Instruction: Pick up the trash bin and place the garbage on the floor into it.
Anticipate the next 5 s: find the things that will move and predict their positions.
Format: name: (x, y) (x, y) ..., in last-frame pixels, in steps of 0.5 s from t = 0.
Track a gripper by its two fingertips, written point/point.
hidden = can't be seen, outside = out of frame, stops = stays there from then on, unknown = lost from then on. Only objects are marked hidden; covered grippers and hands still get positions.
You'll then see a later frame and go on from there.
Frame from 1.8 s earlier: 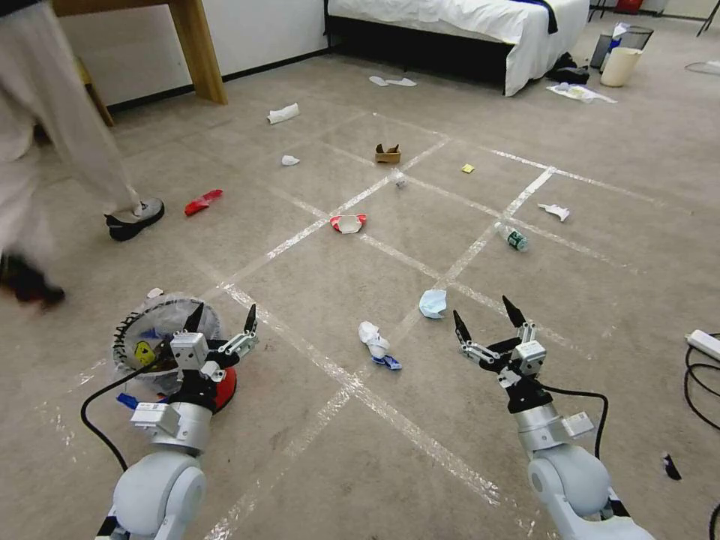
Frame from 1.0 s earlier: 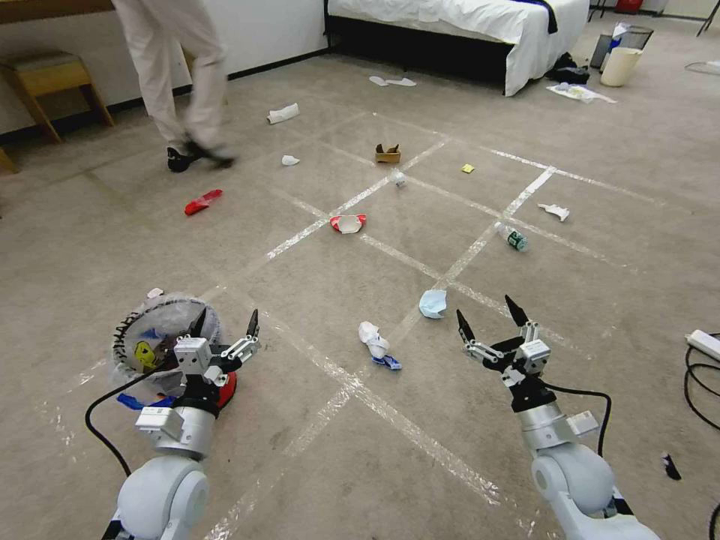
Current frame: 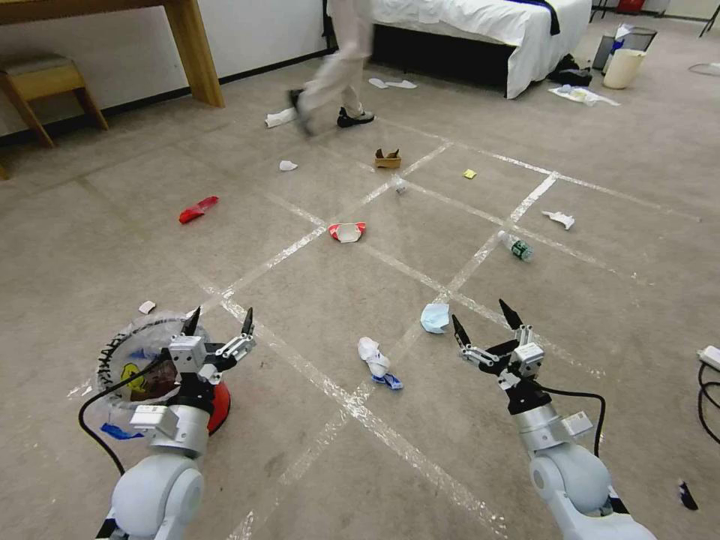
red trash bin with plastic liner: (163, 377) (154, 391) (150, 407) (149, 411) (148, 412) (148, 412) (148, 412) (148, 412) (149, 412) (149, 413) (157, 410)
white and blue crumpled wrapper: (379, 363) (380, 375) (380, 386) stops
light blue face mask: (435, 318) (438, 327) (439, 335) stops
robot's left gripper: (200, 313)/(253, 313) (194, 313)/(247, 312) (188, 312)/(242, 311) (111, 301)/(171, 298) (83, 344)/(141, 342) (37, 374)/(97, 370) (65, 388)/(119, 380) (60, 398)/(112, 391) (69, 409)/(114, 399) (94, 408)/(111, 405) (116, 406)/(118, 406)
robot's right gripper: (503, 303)/(456, 318) (498, 304)/(451, 320) (497, 306)/(451, 321) (512, 310)/(463, 324) (531, 310)/(481, 324) (531, 313)/(482, 326) (529, 314)/(481, 327) (527, 317)/(479, 330) (521, 319)/(473, 332) (523, 317)/(476, 330) (529, 317)/(481, 327)

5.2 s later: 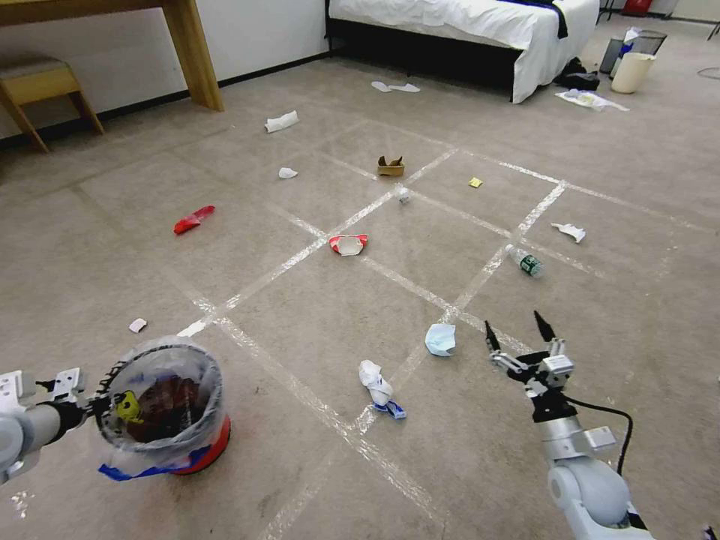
red trash bin with plastic liner: (162, 407) (174, 379) (181, 369) (184, 367) (185, 368) (187, 366) (189, 364) (187, 366) (191, 385) (192, 390) (195, 392)
white and blue crumpled wrapper: (380, 389) (380, 389) (380, 389) (380, 399) (381, 415) (382, 429) (382, 440) stops
light blue face mask: (439, 339) (439, 339) (439, 339) (440, 345) (442, 359) (445, 370) (447, 379) stops
robot's left gripper: (125, 398)/(126, 398) (135, 368)/(136, 368) (139, 358)/(139, 358) (140, 360)/(141, 360) (142, 361)/(143, 361) (145, 361)/(145, 360) (147, 357)/(147, 357) (145, 359)/(146, 359) (150, 377)/(150, 376) (151, 384)/(152, 383) (155, 386)/(156, 386)
robot's right gripper: (540, 314)/(490, 323) (580, 306)/(526, 310) (591, 322)/(538, 324) (587, 326)/(534, 329) (583, 325)/(531, 329) (577, 323)/(525, 328) (522, 309)/(480, 327) (461, 366)/(425, 377) (441, 409)/(398, 418) (433, 428)/(392, 435) (416, 428)/(376, 437)

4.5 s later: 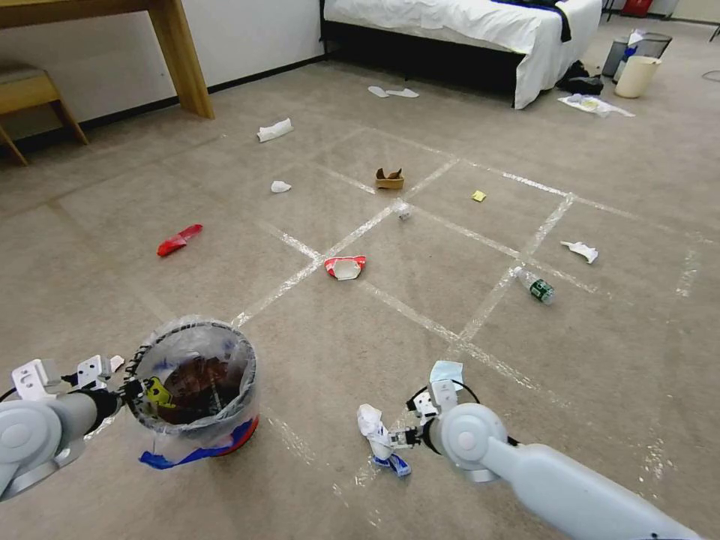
red trash bin with plastic liner: (192, 390) (195, 392) (199, 393) (201, 395) (202, 397) (202, 397) (202, 397) (203, 396) (208, 392) (209, 388) (206, 385)
white and blue crumpled wrapper: (382, 440) (382, 440) (382, 440) (382, 440) (382, 440) (382, 440) (382, 439) (377, 415) (351, 297) (253, 284) (193, 316)
robot's left gripper: (151, 384)/(152, 383) (155, 386)/(156, 386) (158, 386)/(159, 386) (161, 388)/(161, 388) (162, 388)/(163, 388) (162, 389)/(163, 389) (163, 389)/(164, 389) (162, 389)/(163, 389) (166, 386)/(167, 386) (166, 375)/(167, 374) (164, 377)/(165, 377)
robot's right gripper: (433, 428)/(392, 435) (416, 428)/(376, 437) (405, 432)/(366, 444) (396, 428)/(358, 440) (396, 429)/(358, 439) (395, 430)/(358, 441) (390, 435)/(372, 440) (380, 439)/(380, 439) (365, 266)/(364, 266) (238, 296)/(238, 296) (186, 318)/(186, 319)

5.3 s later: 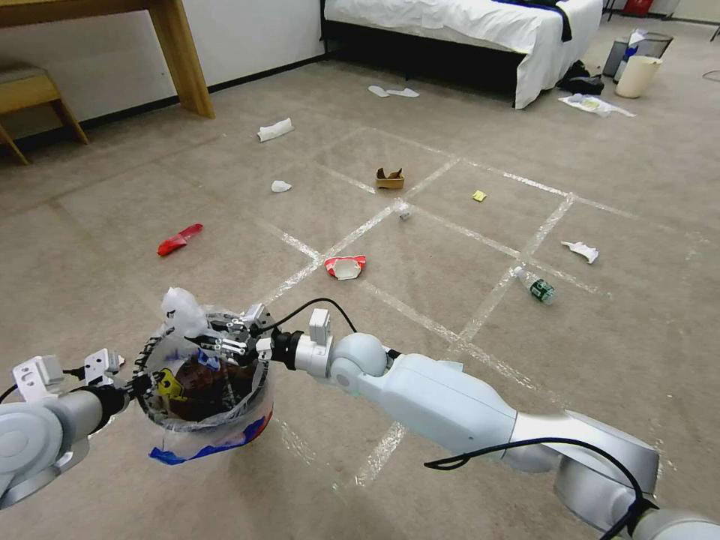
red trash bin with plastic liner: (204, 384) (205, 384) (206, 382) (212, 386) (217, 389) (216, 393) stops
white and blue crumpled wrapper: (191, 326) (209, 369) (224, 403) (229, 406) (233, 409) (234, 413) stops
robot's left gripper: (162, 376)/(163, 375) (163, 375)/(164, 375) (165, 378)/(166, 377) (173, 376)/(174, 376) (176, 382)/(177, 381) (175, 387)/(176, 386) stops
robot's right gripper: (202, 325)/(192, 337) (212, 322)/(186, 357) (254, 236)/(218, 261) (450, 274)/(416, 281) (473, 340)/(437, 344) (457, 359)/(422, 362) (459, 360)/(425, 363) (472, 363)/(437, 365) (465, 372)/(431, 374) (457, 379)/(436, 379) (449, 381)/(441, 381)

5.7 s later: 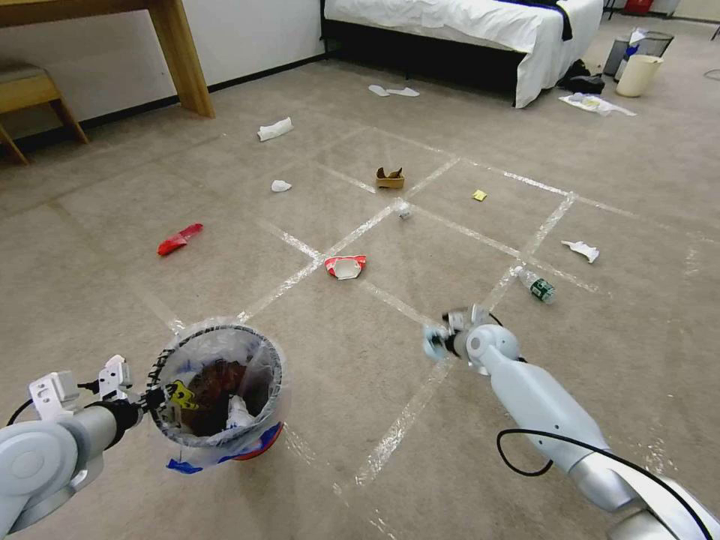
red trash bin with plastic liner: (215, 395) (216, 390) (210, 388) (211, 389) (211, 389) (212, 389) (212, 387) (212, 385) (210, 384) (203, 381) (199, 382)
light blue face mask: (436, 343) (343, 236) (222, 286) (228, 326) (235, 365) (241, 397) (241, 391) (241, 389) (239, 389) (233, 387) (229, 386)
robot's left gripper: (174, 388)/(175, 387) (173, 384)/(174, 384) (167, 382)/(168, 381) (167, 382)/(168, 382) (168, 384)/(169, 384) (170, 384)/(170, 383) (170, 380)/(171, 379) (170, 378)/(171, 378) (167, 376)/(167, 376) (158, 375)/(159, 375) (156, 377)/(157, 377)
robot's right gripper: (427, 328)/(427, 328) (337, 229)/(337, 229) (205, 288)/(205, 288) (205, 347)/(205, 347) (213, 343)/(206, 363) (218, 321)/(203, 363) (311, 233)/(283, 254) (526, 227)/(479, 240) (632, 287)/(567, 291) (655, 315)/(582, 319) (637, 344)/(567, 349)

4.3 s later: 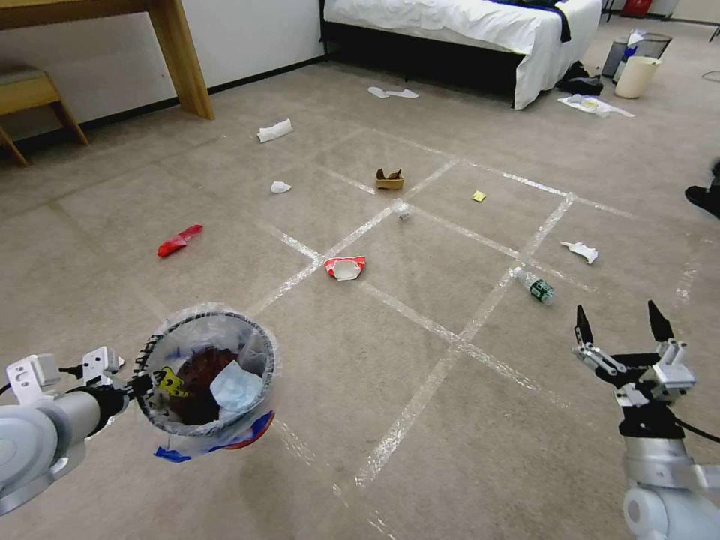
robot's right gripper: (654, 306)/(583, 310) (638, 341)/(567, 346) (626, 347)/(557, 353) (617, 345)/(549, 352) (609, 343)/(543, 350) (604, 344)/(539, 352) (600, 344)/(536, 351) stops

